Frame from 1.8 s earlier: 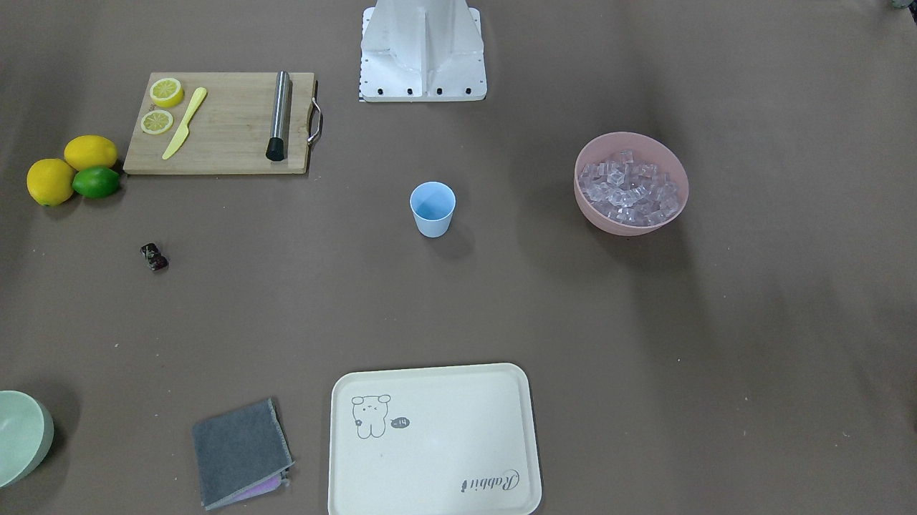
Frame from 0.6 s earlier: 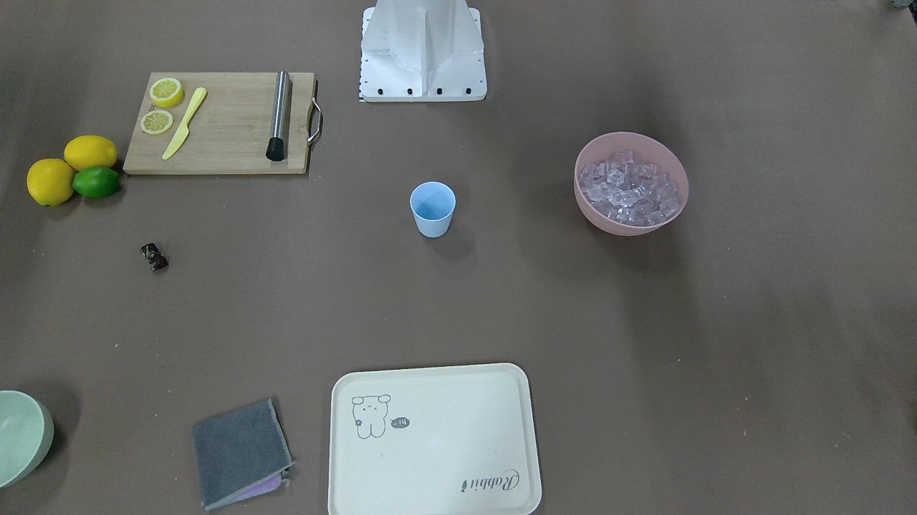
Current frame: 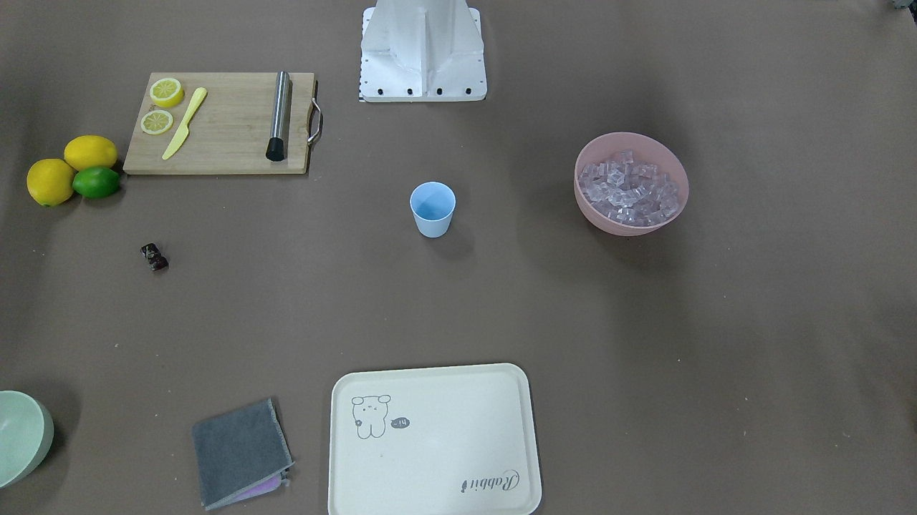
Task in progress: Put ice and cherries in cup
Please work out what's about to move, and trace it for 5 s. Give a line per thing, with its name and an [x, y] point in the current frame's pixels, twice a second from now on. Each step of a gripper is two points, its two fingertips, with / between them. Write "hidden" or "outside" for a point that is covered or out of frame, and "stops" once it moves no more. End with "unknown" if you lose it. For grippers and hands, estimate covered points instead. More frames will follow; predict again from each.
robot's left gripper: outside outside outside outside/[885, 179] [813, 181]/[762, 165] [706, 171]/[658, 159] [675, 171]/[627, 163] [655, 168]/[608, 160] [642, 174]/[608, 168] [633, 181]/[601, 175] [631, 186]/[599, 181]

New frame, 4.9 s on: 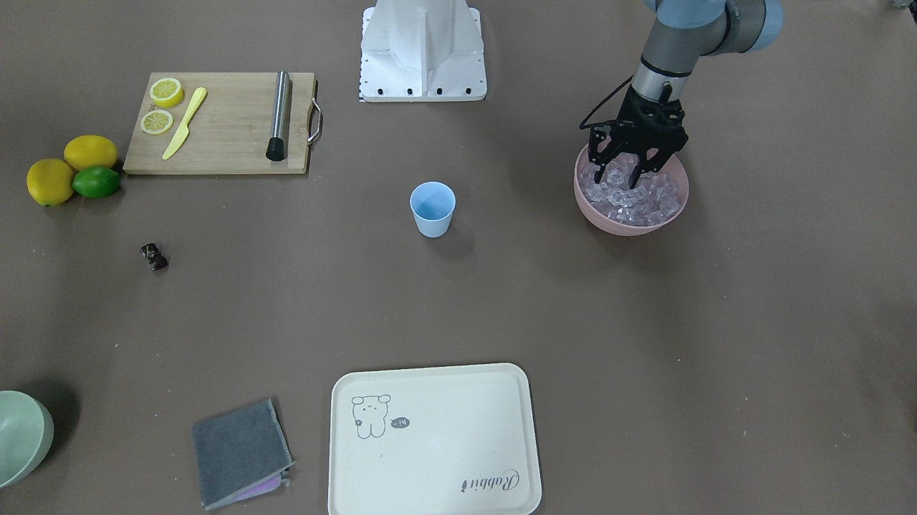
robot's left gripper: [630, 186]/[598, 181] [632, 185]/[602, 180] [626, 185]/[609, 182] [626, 181]/[615, 179] [622, 178]/[619, 177] [638, 179]/[608, 175] [636, 179]/[606, 174] [635, 180]/[606, 175] [631, 180]/[607, 177] [626, 179]/[610, 177] [616, 174]/[600, 170]

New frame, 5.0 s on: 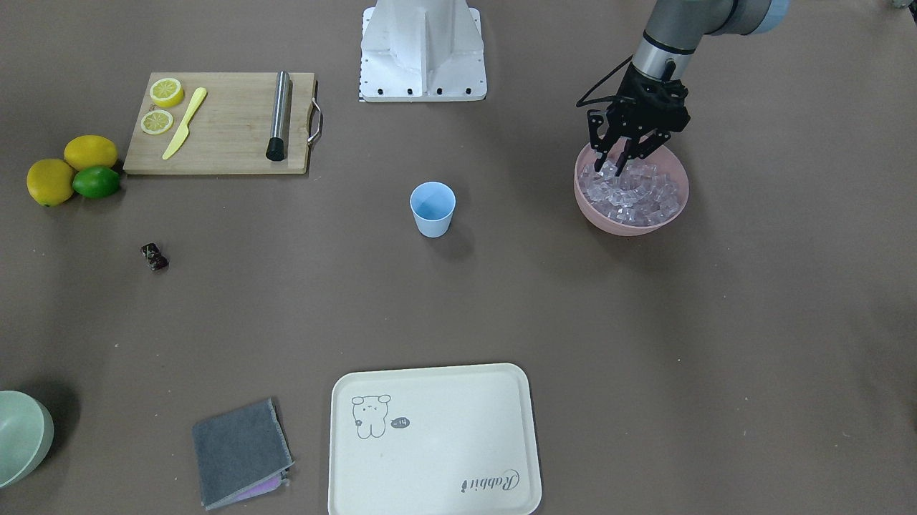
clear ice cube: [608, 170] [531, 183] [471, 194] [449, 201] [429, 208] stops
robot's left gripper: [614, 174]/[598, 170] [542, 183]/[525, 178] [471, 197]/[454, 193] [445, 194]/[429, 190] [435, 184]/[417, 179] [466, 181]/[420, 167] [560, 170]/[513, 155] [646, 170]/[597, 156] [675, 162]/[627, 151] [656, 157]/[610, 149] [649, 160]/[604, 154]

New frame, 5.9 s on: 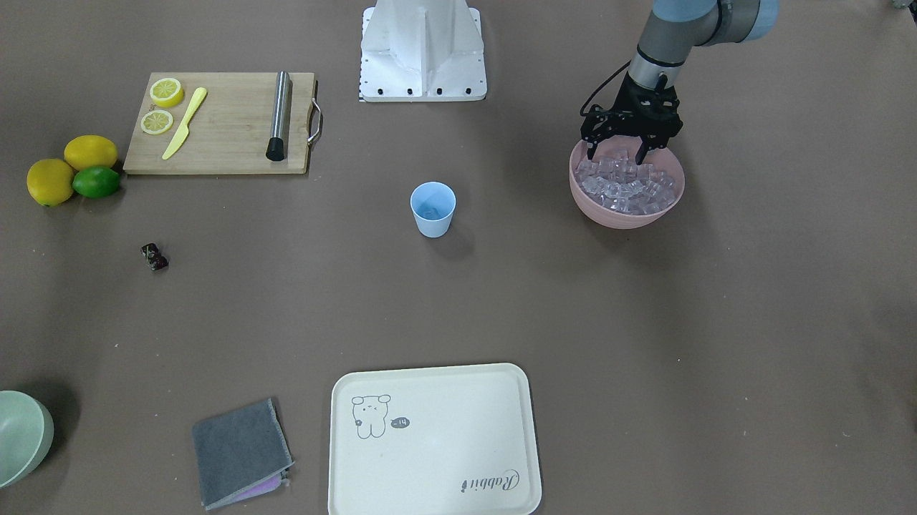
clear ice cube: [618, 157] [615, 160] [613, 162] [611, 162] [609, 161] [567, 169] [516, 180] [465, 192] [446, 200] [440, 208] [433, 216]
robot's left gripper: [636, 163]/[592, 157] [633, 164]/[592, 159] [623, 167]/[601, 164] [618, 167]/[605, 165] [617, 165]/[604, 163] [604, 165]/[590, 162] [550, 169]/[536, 164] [470, 193]/[455, 189] [451, 200]/[436, 197] [451, 193]/[421, 185] [475, 192]/[429, 180]

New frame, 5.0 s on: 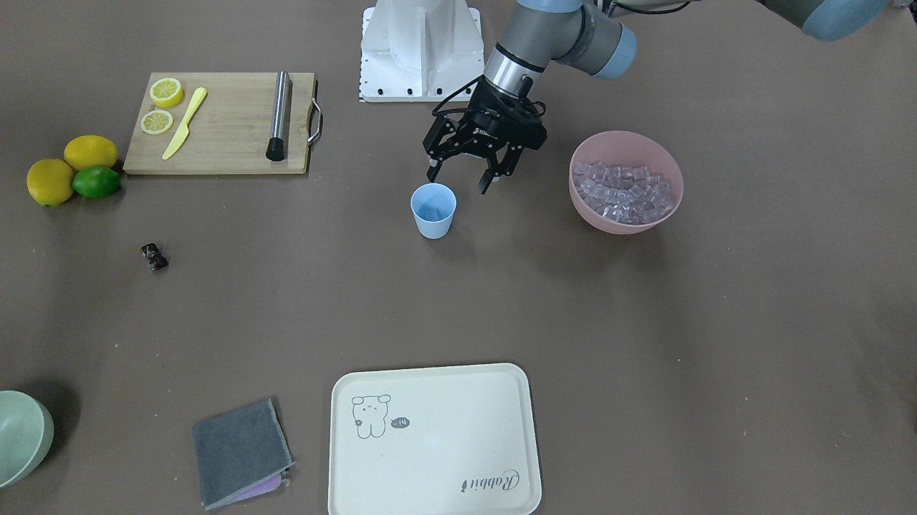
robot's left gripper: [478, 191]/[432, 179] [560, 181]/[513, 167] [626, 203]/[578, 185] [641, 221]/[595, 201] [641, 228]/[603, 212] [629, 220]/[595, 206] [632, 214]/[598, 201] [633, 213]/[602, 201] [630, 213]/[600, 202] [627, 214]/[598, 202] [619, 212]/[603, 206]

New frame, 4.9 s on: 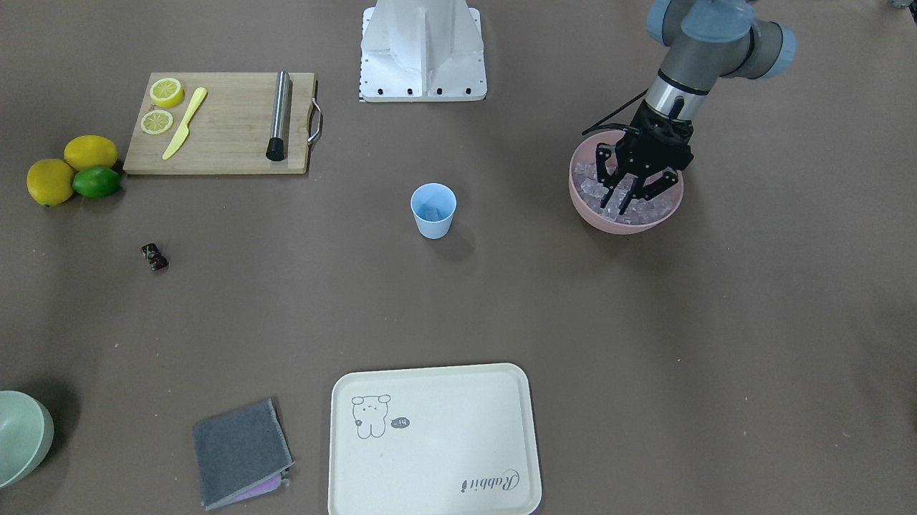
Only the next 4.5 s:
clear ice cube: [612, 210] [585, 209] [558, 207] [530, 207] [496, 209] [462, 212] [433, 215] stops
robot's left gripper: [621, 213]/[601, 205] [617, 211]/[604, 205] [604, 197]/[591, 191] [527, 204]/[514, 198] [464, 202]/[451, 197] [441, 190]/[429, 184] [440, 185]/[420, 176] [476, 175]/[430, 155] [631, 174]/[584, 155] [878, 161]/[821, 141]

